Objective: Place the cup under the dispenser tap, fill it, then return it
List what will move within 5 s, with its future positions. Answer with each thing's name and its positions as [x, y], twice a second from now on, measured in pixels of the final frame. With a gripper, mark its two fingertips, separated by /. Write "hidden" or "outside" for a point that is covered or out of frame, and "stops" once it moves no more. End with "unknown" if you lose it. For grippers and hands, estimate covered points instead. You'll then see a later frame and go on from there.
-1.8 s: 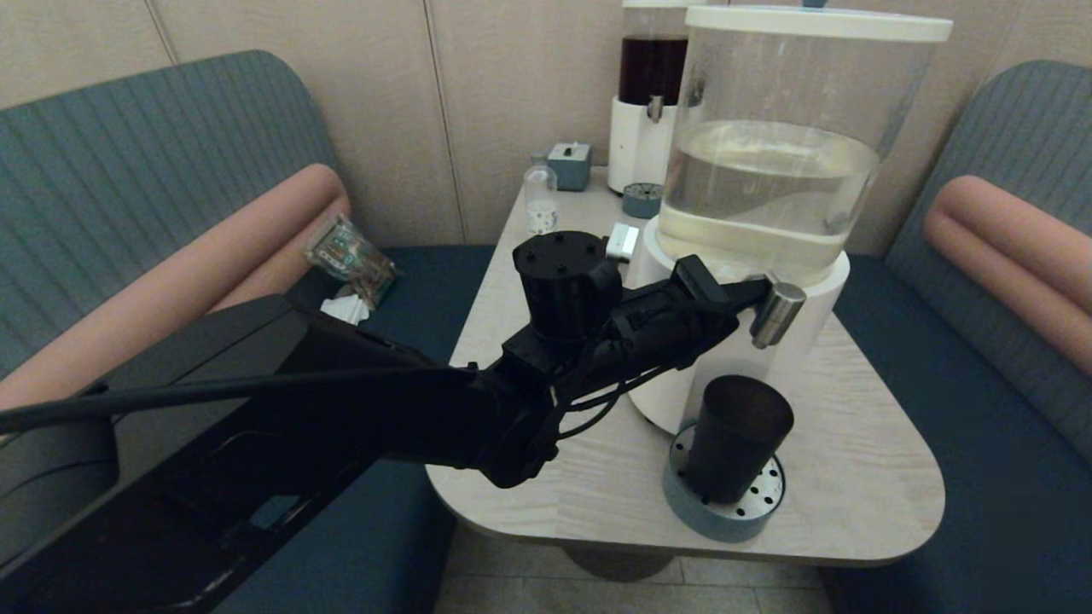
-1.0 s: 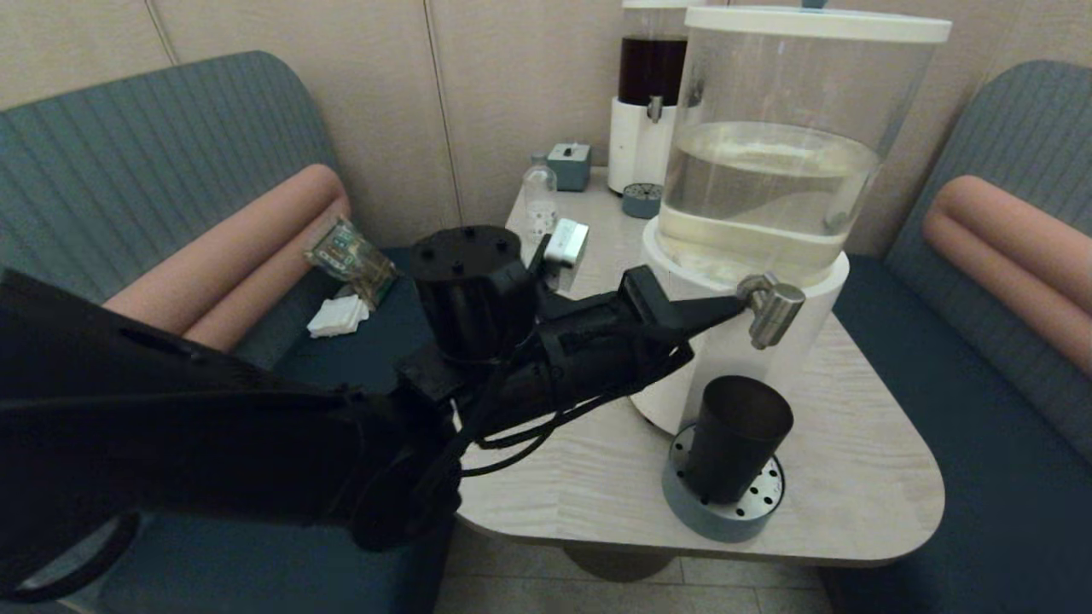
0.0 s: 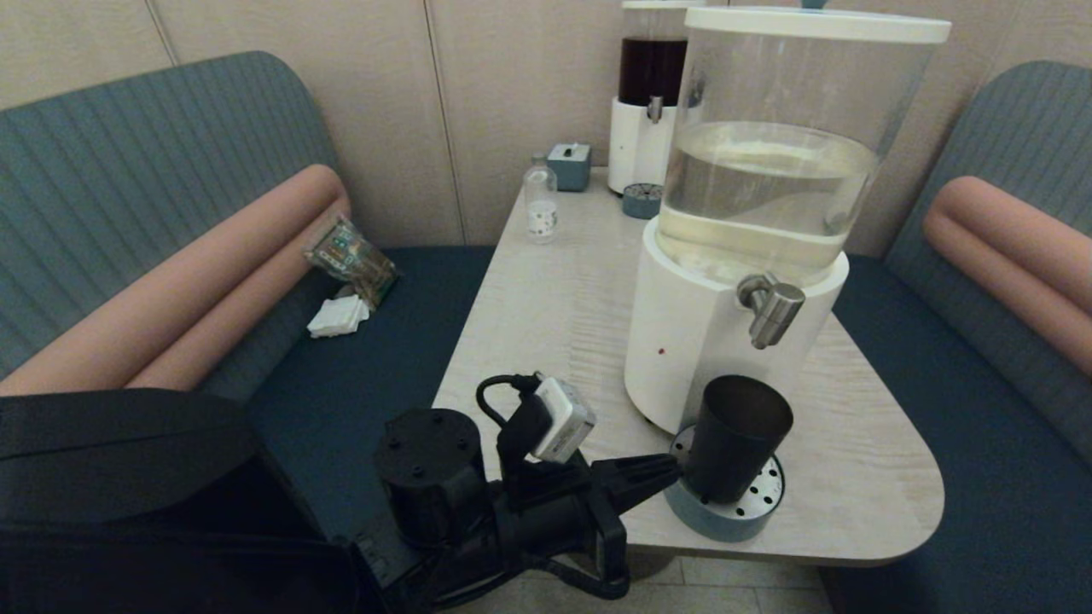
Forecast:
black robot gripper: [676, 457]/[682, 467] [701, 456]/[707, 465] [727, 454]/[732, 463] [730, 462]/[735, 471] [717, 475]/[722, 483] [704, 486]/[710, 495] [695, 480]/[702, 491] [687, 453]/[713, 489] [682, 425]/[733, 489] [685, 406]/[746, 478] [692, 392]/[757, 464]

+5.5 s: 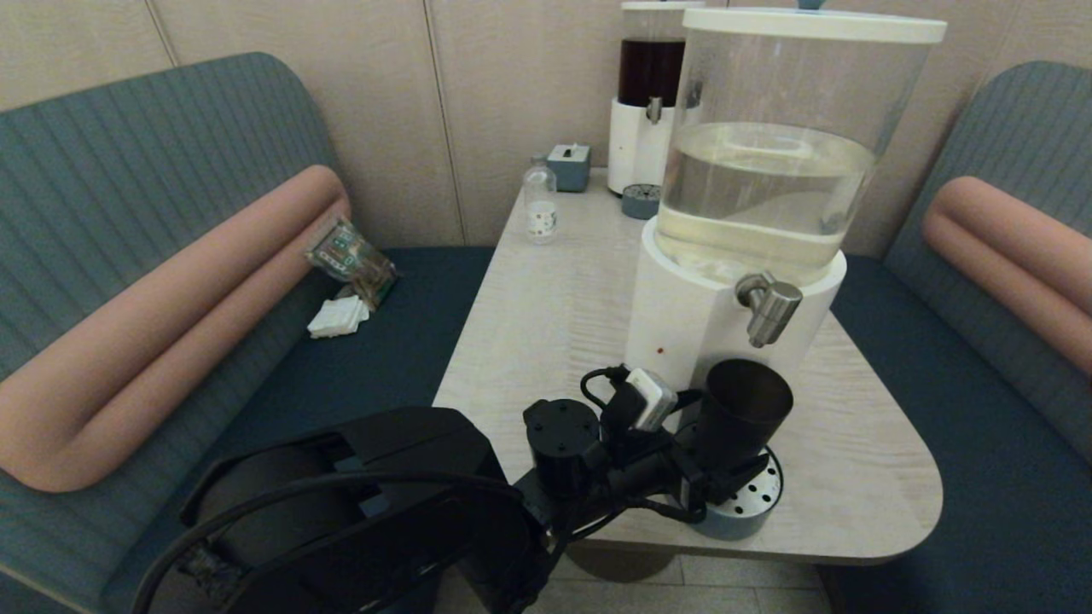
black plastic cup: [740, 420] [735, 416] [723, 406] [690, 426] [617, 395] [534, 348] [494, 340] [491, 354] [495, 356] stops
black robot gripper: [708, 392]/[768, 459] [714, 393]/[771, 445] [703, 389]/[752, 430] [666, 411]/[720, 457] [590, 386]/[643, 428] [509, 347]/[556, 380] [473, 342]/[516, 369] [469, 355]/[511, 381] [472, 355]/[514, 382] [475, 356]/[521, 381] [477, 359]/[526, 382]

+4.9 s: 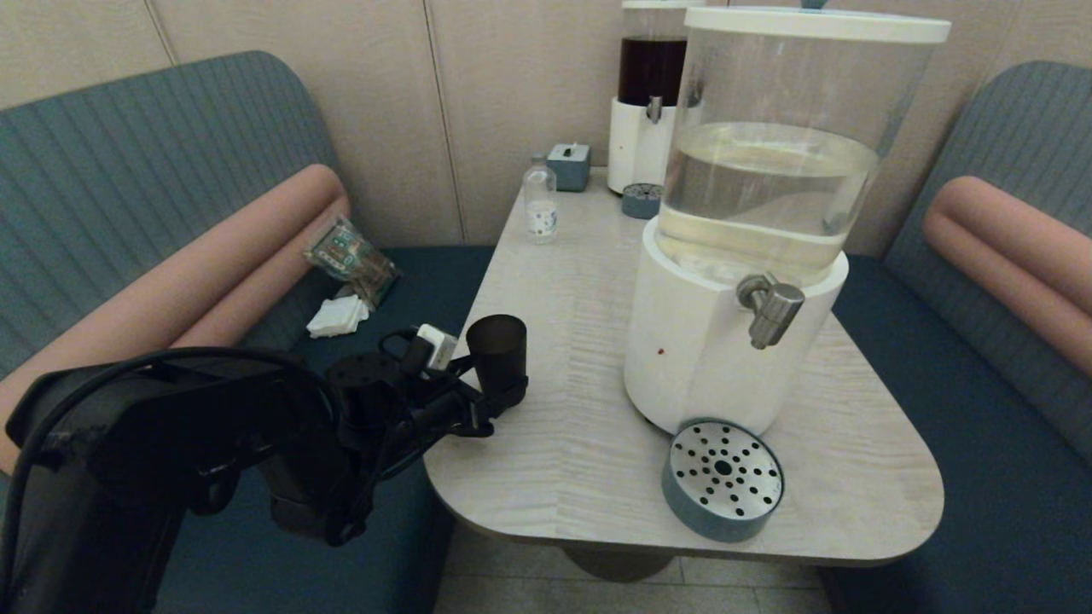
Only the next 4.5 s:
black robot gripper: [478, 358]/[527, 380] [466, 367]/[517, 396] [418, 379]/[459, 411] [320, 311]/[331, 321] [72, 287]/[90, 300] outside outside outside outside outside

